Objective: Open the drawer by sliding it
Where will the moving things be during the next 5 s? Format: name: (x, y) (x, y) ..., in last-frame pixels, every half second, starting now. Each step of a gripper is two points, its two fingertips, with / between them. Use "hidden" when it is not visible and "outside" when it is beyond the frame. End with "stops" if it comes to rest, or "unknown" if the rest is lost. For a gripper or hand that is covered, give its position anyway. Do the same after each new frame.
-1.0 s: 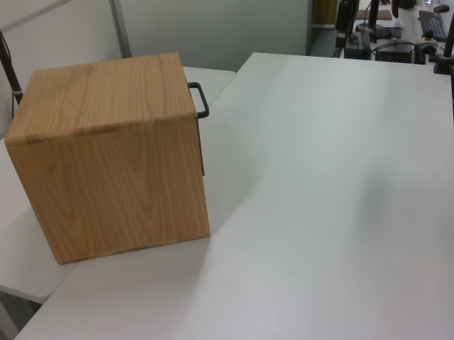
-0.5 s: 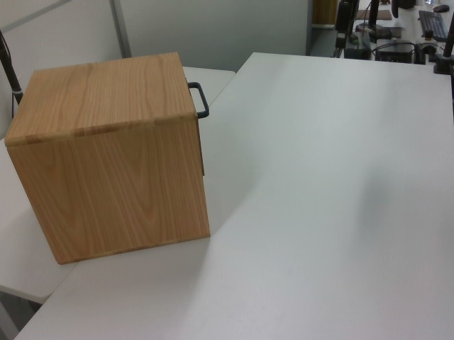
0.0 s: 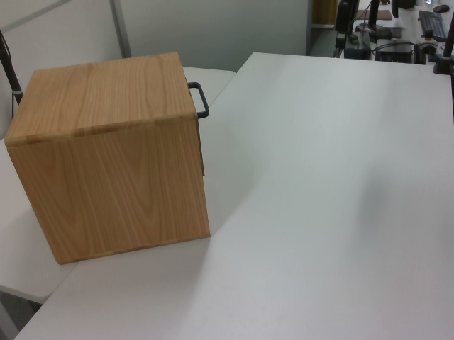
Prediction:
wooden drawer with black handle: (144, 123) (144, 123) (144, 123) (144, 123) (144, 123) (144, 123) (145, 123) (151, 122) (162, 120) (193, 115) (227, 110)
gripper: (347, 35)/(340, 49) (346, 36)/(340, 49) (338, 44)/(329, 56) (306, 58)/(284, 61) (255, 79)/(229, 67) (222, 96)/(202, 84) (212, 105)/(193, 92) (203, 106)/(197, 103) (214, 103)/(209, 100) (251, 92)/(246, 91) (283, 86)/(278, 85)

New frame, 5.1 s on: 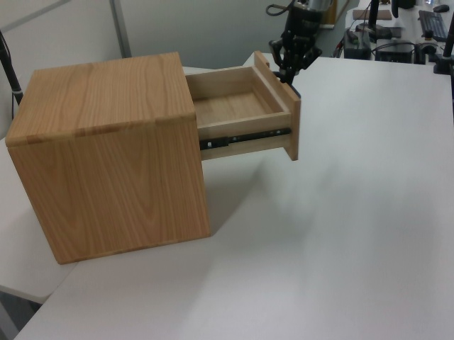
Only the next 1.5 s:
wooden drawer with black handle: (232, 110) (244, 109) stops
gripper: (286, 85)/(282, 85) (306, 83)/(294, 83) (327, 53)/(297, 52) (354, 34)/(325, 38)

